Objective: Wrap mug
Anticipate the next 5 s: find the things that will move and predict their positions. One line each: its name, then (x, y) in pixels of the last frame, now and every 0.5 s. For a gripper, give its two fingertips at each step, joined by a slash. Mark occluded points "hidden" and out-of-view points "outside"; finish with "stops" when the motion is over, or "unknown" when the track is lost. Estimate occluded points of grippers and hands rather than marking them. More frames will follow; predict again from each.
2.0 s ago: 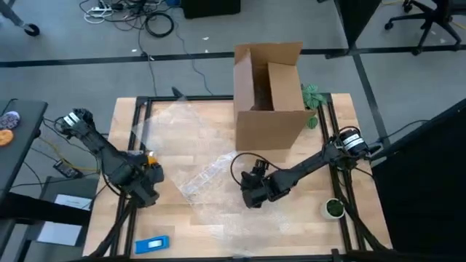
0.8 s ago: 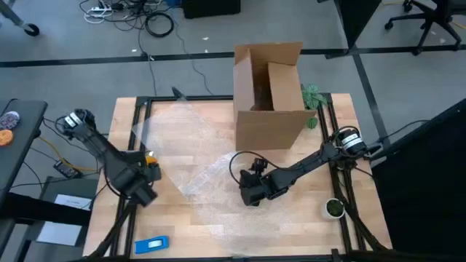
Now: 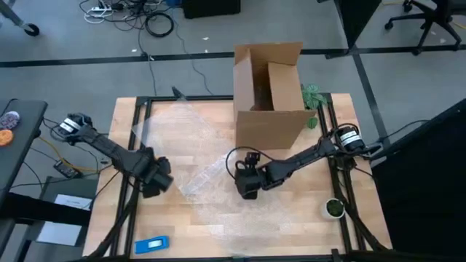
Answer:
orange mug: hidden (146, 164) hidden hidden hidden (162, 157) (167, 154) hidden hidden hidden hidden
left gripper: (151, 172)/(149, 156) (151, 170)/(154, 156) (153, 167)/(156, 160) (155, 166)/(157, 161) (156, 165)/(158, 160) (162, 164)/(164, 159) (170, 162)/(172, 157) (188, 170)/(190, 164) (200, 175)/(202, 169) (202, 176)/(204, 168) (197, 181)/(201, 167)
right gripper: (242, 179)/(243, 175) (244, 178)/(245, 174) (245, 180)/(246, 175) (246, 180)/(246, 176) (244, 179)/(244, 174) (243, 180)/(243, 175) (244, 181)/(244, 177) (246, 190)/(246, 186) (247, 196)/(248, 191) (248, 195)/(249, 191) (253, 205)/(253, 198)

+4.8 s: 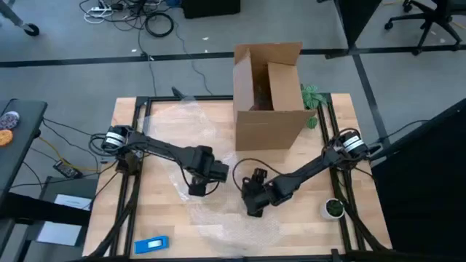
clear bubble wrap sheet: (212, 178) (209, 178) (207, 178) (206, 177) (203, 166) (202, 164) (202, 164) (203, 163) (203, 161) (198, 151) (197, 151)
left gripper: (201, 177)/(205, 164) (192, 189)/(195, 174) (187, 210)/(190, 194) (186, 222)/(189, 206) (191, 223)/(193, 207) (203, 218)/(202, 208) (207, 209)/(205, 202) (208, 199)/(205, 195) (207, 187)/(204, 185) (198, 170)/(196, 169) (188, 164)/(186, 162)
right gripper: (248, 195)/(249, 190) (258, 217)/(258, 208) (257, 222)/(256, 213) (252, 213)/(252, 208) (248, 200)/(248, 196) (248, 197)/(247, 193) (249, 199)/(248, 191) (250, 202)/(249, 188) (251, 207)/(249, 189) (245, 215)/(241, 197) (227, 196)/(226, 179)

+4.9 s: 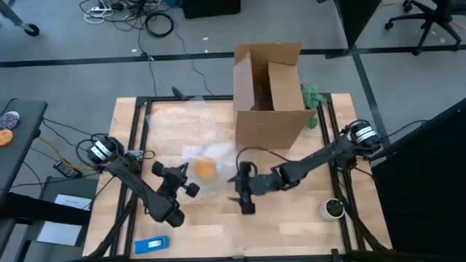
left gripper: (189, 164)/(186, 162) (187, 164)/(185, 162) (185, 163)/(183, 162) (183, 163)/(181, 162) (177, 162)/(175, 161) (175, 167)/(172, 165) (178, 170)/(174, 168) (183, 173)/(178, 170) (187, 177)/(182, 172) (213, 177)/(207, 170) (208, 181)/(202, 174)
right gripper: (228, 198)/(227, 181) (222, 188)/(221, 171) (217, 178)/(215, 161) (211, 168)/(208, 151) (210, 169)/(207, 152) (208, 170)/(204, 154) (208, 170)/(203, 155) (208, 168)/(204, 154) (209, 165)/(205, 154) (216, 164)/(211, 152) (217, 174)/(212, 163)

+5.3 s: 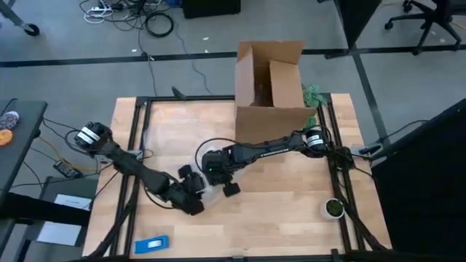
clear bubble wrap sheet: (190, 164) (190, 169) (191, 174) (191, 178) (191, 178) (191, 178) (191, 178) (190, 178) (193, 179) (196, 180) (199, 180)
left gripper: (205, 183)/(199, 177) (205, 184)/(201, 178) (206, 184)/(202, 178) (205, 183)/(202, 179) (201, 180)/(198, 176) (197, 177)/(194, 174) stops
right gripper: (218, 180)/(213, 169) (222, 183)/(216, 171) (226, 185)/(220, 174) (229, 187)/(224, 175) (230, 187)/(224, 175) (231, 187)/(225, 175) (230, 188)/(223, 175) (229, 189)/(221, 175) (229, 190)/(219, 175) stops

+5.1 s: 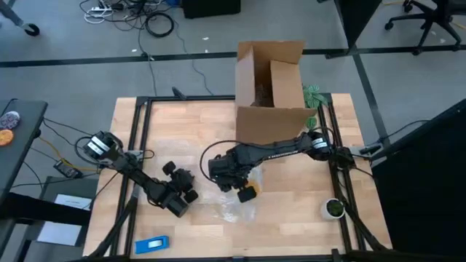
clear bubble wrap sheet: (199, 180) (200, 181) (201, 181) (201, 181) (201, 181) (202, 184) (205, 190) (207, 194) (209, 196) (210, 198) (212, 199)
left gripper: (195, 177)/(192, 174) (199, 177)/(195, 173) (202, 177)/(198, 171) (212, 176)/(207, 169) (242, 174)/(240, 164) (241, 178)/(240, 171) (229, 180)/(228, 175) (234, 185)/(234, 178) (244, 191)/(244, 182) (250, 195)/(250, 185) (252, 197)/(252, 187)
right gripper: (226, 191)/(216, 172) (241, 192)/(235, 174) (256, 193)/(254, 176) (267, 193)/(268, 178) (262, 188)/(262, 182) (251, 179)/(251, 174) (246, 182)/(245, 177) (250, 187)/(249, 181) (255, 191)/(254, 186) (259, 195)/(259, 190) (262, 198)/(263, 191)

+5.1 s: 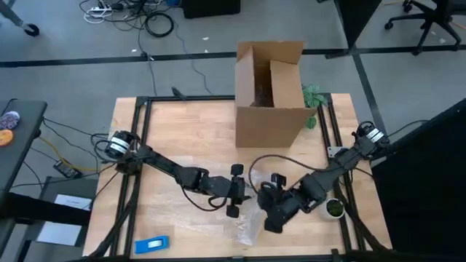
right gripper: (262, 198)/(264, 191) (252, 192)/(255, 185) (251, 191)/(254, 184) (255, 192)/(257, 186) (259, 190)/(261, 184) (252, 178)/(254, 171) (257, 194)/(258, 188) (248, 196)/(250, 191) (248, 196)/(250, 191) (250, 197)/(252, 191) (252, 198)/(254, 192)

